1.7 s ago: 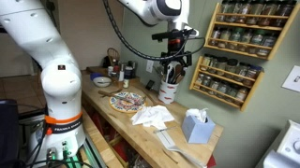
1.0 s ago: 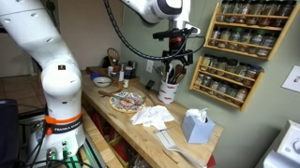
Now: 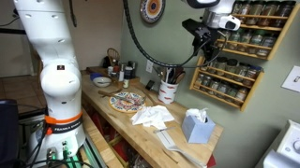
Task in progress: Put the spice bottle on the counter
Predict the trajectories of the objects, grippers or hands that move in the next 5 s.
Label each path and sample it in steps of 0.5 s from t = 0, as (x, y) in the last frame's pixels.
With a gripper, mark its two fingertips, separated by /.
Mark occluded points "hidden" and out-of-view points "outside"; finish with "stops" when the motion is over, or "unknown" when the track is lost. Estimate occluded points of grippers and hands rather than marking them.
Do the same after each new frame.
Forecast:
gripper: (205, 66)/(195, 57) (209, 65)/(204, 54) (209, 63)/(206, 52) (215, 64)/(218, 53) (218, 65)/(224, 54) (219, 66)/(226, 56) (217, 67)/(225, 57) (220, 65)/(226, 58) (221, 64)/(226, 58) (223, 63)/(228, 56) (227, 58)/(232, 52)

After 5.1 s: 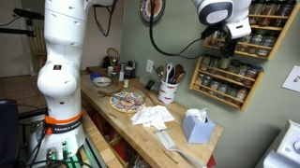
spice bottle with black lid: (224, 62) (223, 60) (221, 60) (210, 67) (199, 75) (190, 81) (185, 83) (176, 88) (171, 95) (171, 100) (172, 103)
gripper: (227, 58)/(232, 51) (225, 56)/(231, 50) (222, 56)/(227, 50) (215, 62)/(219, 56) (201, 70)/(203, 65) (191, 78)/(194, 73) (188, 79)/(190, 74) (178, 85)/(179, 80) (173, 93)/(173, 88) (173, 98)/(172, 93) (175, 101)/(174, 96)

